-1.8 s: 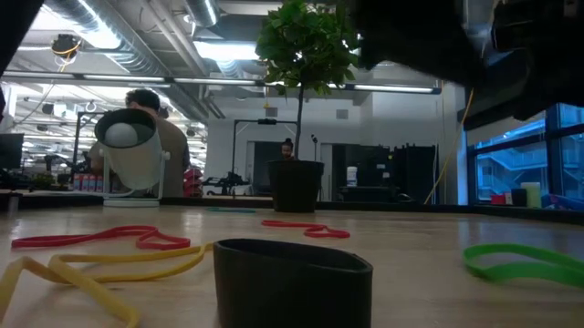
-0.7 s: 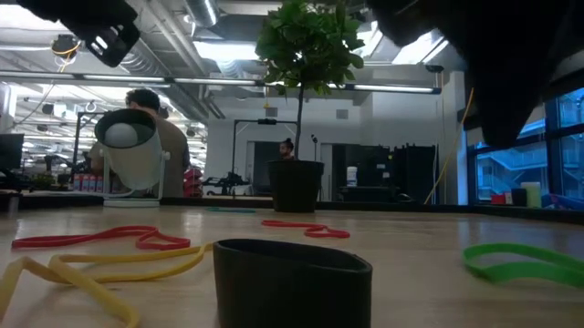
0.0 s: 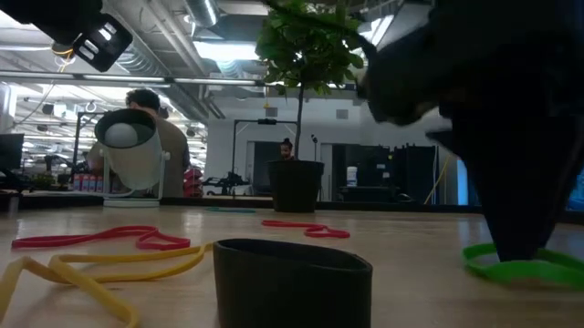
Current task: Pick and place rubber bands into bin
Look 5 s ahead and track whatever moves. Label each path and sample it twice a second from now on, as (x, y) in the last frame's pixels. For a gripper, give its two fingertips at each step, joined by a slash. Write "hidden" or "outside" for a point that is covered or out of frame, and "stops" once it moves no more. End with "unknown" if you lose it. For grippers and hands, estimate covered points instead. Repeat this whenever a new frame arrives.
red rubber band: (104, 238) (104, 238) (104, 238) (104, 238) (104, 238) (104, 238) (104, 238) (104, 238) (104, 238) (104, 238) (144, 211)
robot's left gripper: (100, 25)/(100, 25) (91, 22)/(91, 22) (80, 29)/(79, 29) (94, 37)/(92, 36) (130, 45)/(122, 36) (141, 50)/(129, 36) (156, 50)/(149, 36) (213, 69)/(208, 55) (169, 186)/(163, 187) (138, 233)/(130, 240) (151, 216)/(151, 216)
robot's right gripper: (508, 282)/(521, 272) (497, 156)/(498, 156) outside outside outside outside outside (578, 79)/(573, 83) (549, 76)/(545, 79) (548, 73)/(544, 77) (515, 53)/(513, 58)

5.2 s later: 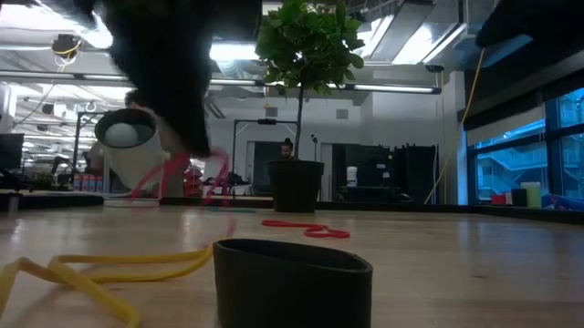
red rubber band: (184, 184) (308, 87) (327, 71) (336, 71) (386, 82) (529, 75) hidden hidden hidden hidden hidden
robot's left gripper: (206, 164)/(206, 164) (304, 72)/(304, 72) (330, 53)/(330, 53) (339, 44)/(340, 44) (346, 38)/(352, 32) (313, 65)/(321, 59) (314, 64)/(322, 59) (314, 66)/(323, 62) (314, 68)/(323, 64) (259, 114)/(259, 114) (177, 107)/(177, 107)
robot's right gripper: (483, 42)/(482, 47) (407, 32)/(404, 46) (342, 35)/(341, 62) (338, 52)/(337, 53) (371, 75)/(371, 75) outside outside outside outside outside (463, 57)/(461, 72)

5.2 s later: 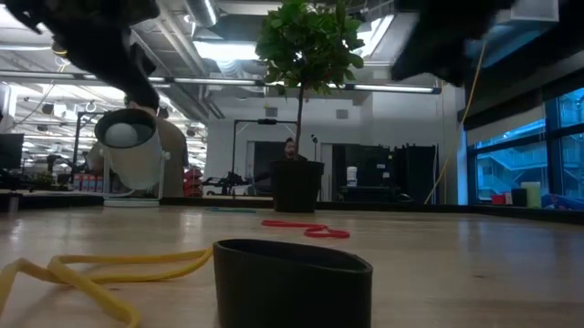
red rubber band: (308, 229) (308, 229) (308, 229) (308, 226) (317, 195) (452, 121) hidden hidden hidden hidden hidden
robot's left gripper: (158, 102)/(158, 102) (137, 111)/(136, 111) (125, 109)/(124, 109) (124, 109)/(124, 109) (126, 108)/(126, 108) (137, 95)/(137, 95) (145, 83)/(145, 83) (154, 80)/(154, 79) (157, 81)/(157, 81) stops
robot's right gripper: (392, 79)/(392, 82) (294, 144)/(296, 145) (273, 211)/(285, 212) (285, 236)/(288, 236) (300, 161)/(300, 161) (412, 18)/(412, 18) outside outside outside outside outside

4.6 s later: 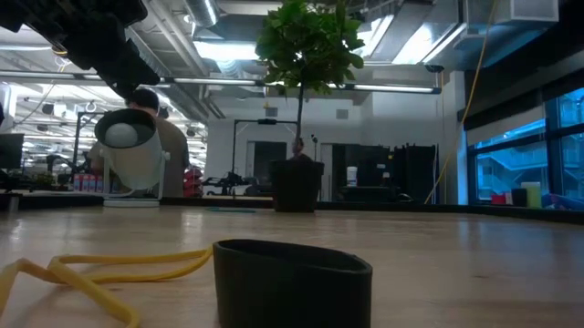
wide black rubber band: (293, 286) (293, 286) (293, 286) (293, 286) (293, 286) (290, 281) (279, 259) hidden hidden hidden hidden
robot's left gripper: (158, 82)/(158, 81) (160, 79)/(159, 77) (183, 59)/(182, 58) (228, 47)/(226, 45) (333, 86)/(309, 71) (326, 228)/(281, 237) outside (482, 72)/(482, 72) (577, 52)/(577, 52) outside outside

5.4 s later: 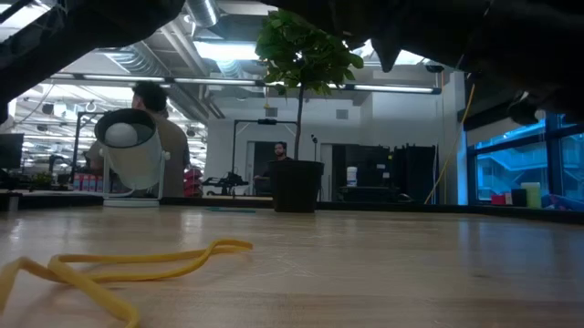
robot's left gripper: outside outside (534, 99)/(534, 99) (296, 105)/(296, 105) (163, 82)/(163, 81) (132, 84)/(132, 84) (105, 107)/(104, 107) (103, 115)/(103, 115) (120, 111)/(120, 111) (135, 104)/(135, 104) (130, 114)/(130, 114)
robot's right gripper: outside outside outside (484, 52)/(484, 52) (277, 112)/(277, 113) (230, 186)/(243, 192) (241, 210)/(260, 214) (230, 218)/(246, 217) (227, 218)/(227, 218) (214, 166)/(215, 166) (200, 170)/(213, 168)

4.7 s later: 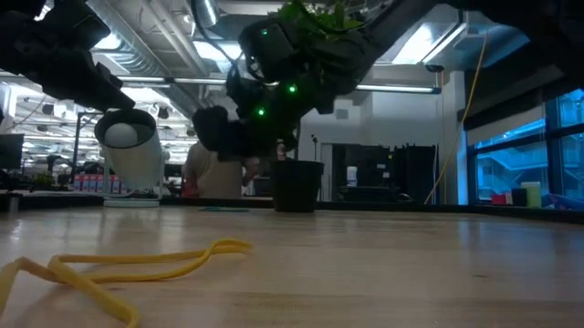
teal rubber band: (224, 210) (224, 210) (224, 210) (224, 210) (262, 198) (323, 158) hidden hidden hidden hidden hidden
robot's left gripper: (133, 107)/(133, 107) (128, 115)/(128, 115) (123, 119)/(123, 119) (125, 116)/(125, 116) (132, 103)/(131, 103) (140, 91)/(140, 91) (150, 89)/(150, 89) (173, 58)/(173, 58) (194, 71)/(194, 71) (209, 73)/(209, 73) (209, 73)/(209, 73)
robot's right gripper: (218, 158)/(223, 158) (193, 179)/(210, 175) (202, 214)/(216, 212) (207, 224)/(207, 224) (264, 178)/(264, 178) (338, 131)/(338, 131) outside outside outside outside outside

